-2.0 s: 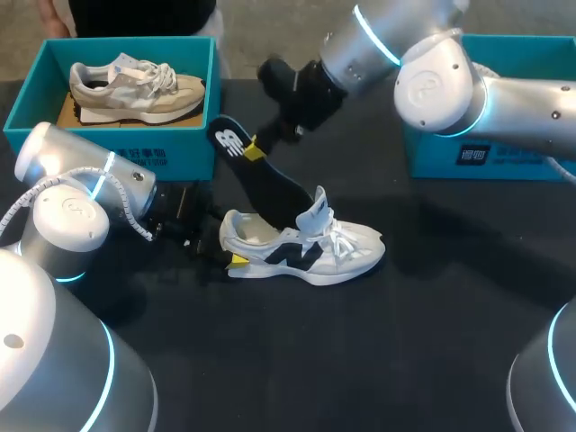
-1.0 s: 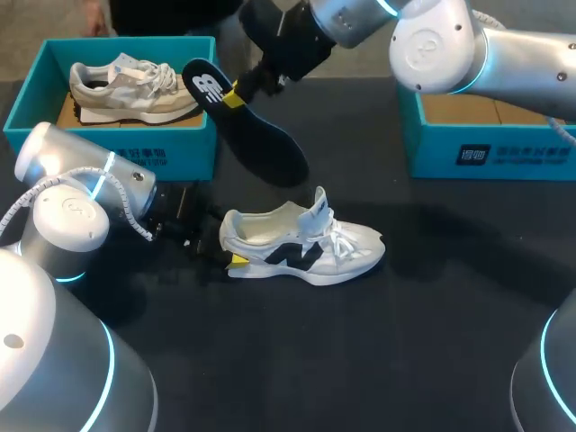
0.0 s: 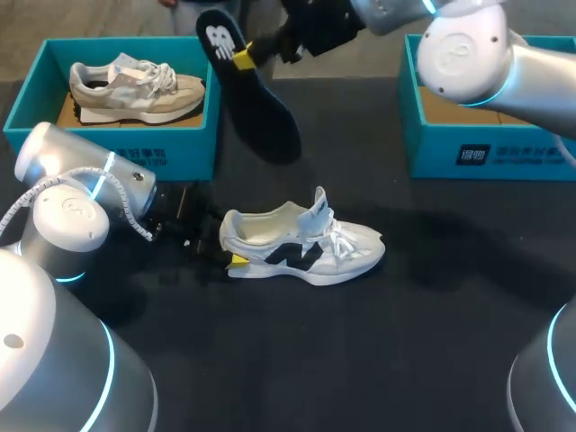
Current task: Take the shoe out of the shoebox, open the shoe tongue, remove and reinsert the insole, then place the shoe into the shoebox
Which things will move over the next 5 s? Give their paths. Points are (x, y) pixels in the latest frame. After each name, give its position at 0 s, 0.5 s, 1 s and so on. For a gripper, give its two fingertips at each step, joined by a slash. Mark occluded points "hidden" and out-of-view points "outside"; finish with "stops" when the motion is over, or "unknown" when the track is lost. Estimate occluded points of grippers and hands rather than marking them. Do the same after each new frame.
black and blue insole: (251, 91) (261, 81) (272, 72) (285, 76) (297, 78) (309, 80) (350, 88) (389, 106) (396, 136) (388, 146) (389, 147)
robot's right gripper: (237, 62)/(237, 62) (253, 21)/(253, 21) (264, 5)/(265, 5) (286, 20)/(286, 20) (308, 26)/(309, 26) (309, 29)/(309, 29) (348, 33)/(348, 33) (386, 52)/(387, 52) (399, 83)/(399, 83) (392, 93)/(392, 93) (393, 95)/(393, 95)

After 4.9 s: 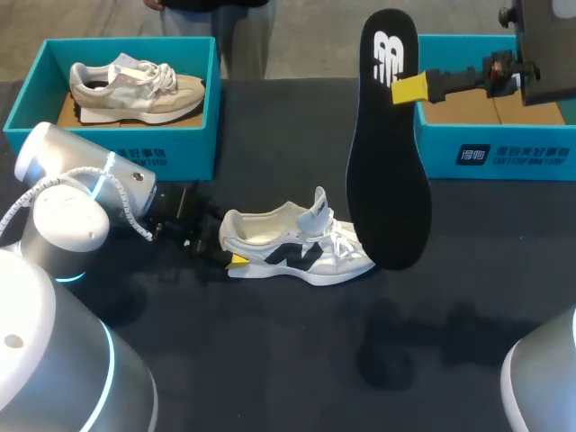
robot's left gripper: (250, 233)/(246, 262) (249, 232)/(245, 265) (236, 231)/(231, 267) (227, 219)/(223, 253) (229, 213)/(223, 245) (240, 208)/(232, 242) (245, 207)/(238, 241) (246, 207)/(239, 241) (246, 207)/(239, 241) (258, 194)/(249, 229) (282, 186)/(274, 221)

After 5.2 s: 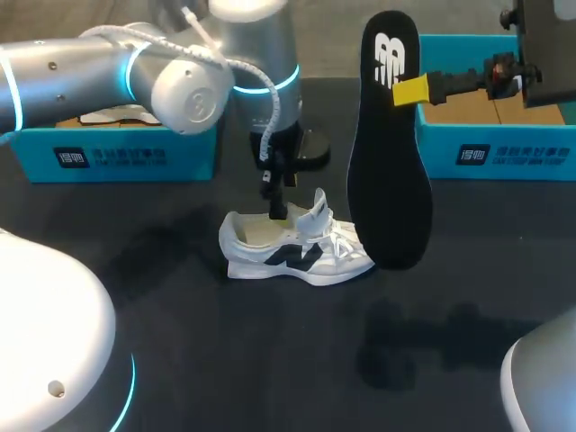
white sneaker with black logo: (301, 245) (301, 245) (296, 242) (290, 238) (287, 229) (294, 228) (304, 238) (308, 247) stops
robot's left gripper: (289, 187)/(282, 221) (297, 201)/(291, 228) (295, 219)/(294, 222) (290, 215)/(288, 216) (288, 208)/(286, 209) (302, 209)/(300, 208) (308, 218)/(306, 218) (318, 236)/(316, 236) (341, 226)/(310, 220) (357, 168)/(309, 175) (351, 141)/(302, 157)

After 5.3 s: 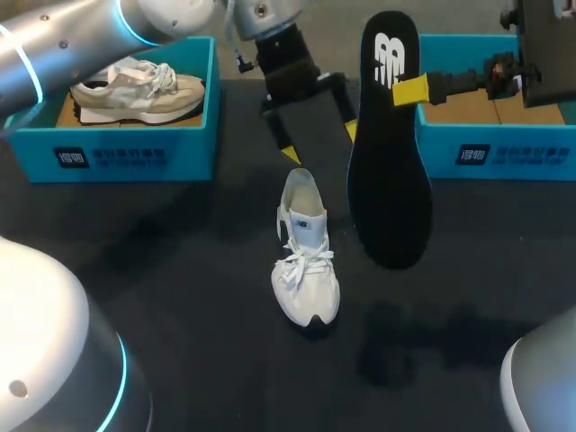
black and blue insole: (390, 148) (391, 138) (390, 112) (383, 93) (386, 96) (369, 99) (347, 96) (323, 93) (315, 91) stops
robot's left gripper: (349, 141)/(302, 160) (358, 116)/(313, 143) (354, 83)/(315, 120) (345, 75)/(317, 119) (324, 56)/(311, 103) (311, 51)/(309, 96) (308, 56)/(309, 98) (309, 63)/(312, 104) (304, 75)/(306, 94) (306, 84)/(306, 86) (310, 85)/(310, 88)
robot's right gripper: (394, 96)/(394, 96) (397, 86)/(397, 86) (400, 53)/(400, 53) (395, 26)/(395, 27) (394, 38)/(394, 39) (376, 45)/(376, 46) (348, 47)/(348, 48) (325, 44)/(325, 46) (318, 46)/(318, 48) (312, 47)/(312, 48) (309, 32)/(315, 52)

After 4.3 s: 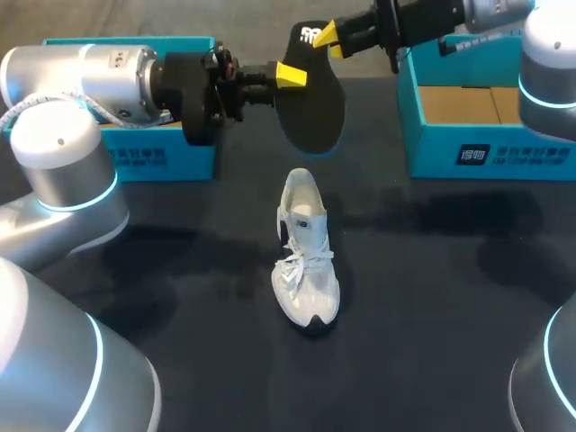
black and blue insole: (311, 90) (312, 89) (307, 85) (299, 81) (295, 81) (294, 81) (292, 81) (288, 79) (285, 71) (286, 67) (286, 78)
robot's left gripper: (305, 81)/(306, 89) (309, 85)/(309, 88) (305, 82)/(306, 85) (294, 77)/(295, 79) (291, 77)/(292, 80) (291, 76)/(291, 79) (291, 76)/(291, 79) (284, 71)/(284, 75) (282, 67)/(282, 71) stops
robot's right gripper: (314, 46)/(314, 48) (311, 44)/(312, 47) (320, 18)/(330, 62) (367, 33)/(370, 82) (396, 57)/(396, 106) stops

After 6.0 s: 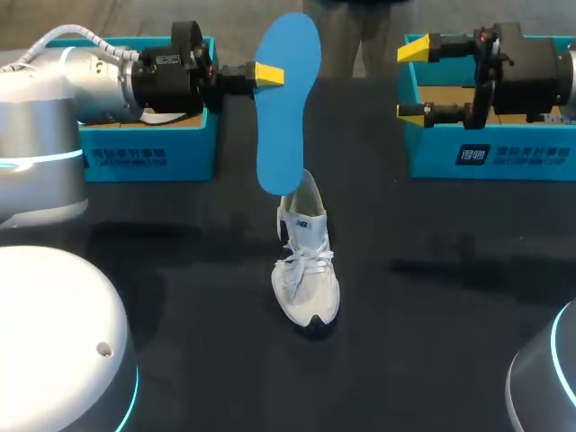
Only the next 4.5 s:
black and blue insole: (285, 100) (287, 105) (291, 108) (293, 110) stops
robot's left gripper: (283, 79)/(283, 76) (285, 80)/(285, 77) (291, 83)/(290, 80) (294, 86)/(293, 83) stops
robot's right gripper: (397, 59)/(397, 108) (394, 63)/(396, 111) (362, 44)/(386, 92) (333, 28)/(374, 74) (298, 28)/(355, 61) (281, 25)/(348, 42) (274, 29)/(343, 35) (271, 25)/(340, 32) (276, 10)/(344, 24) (323, 14)/(385, 41)

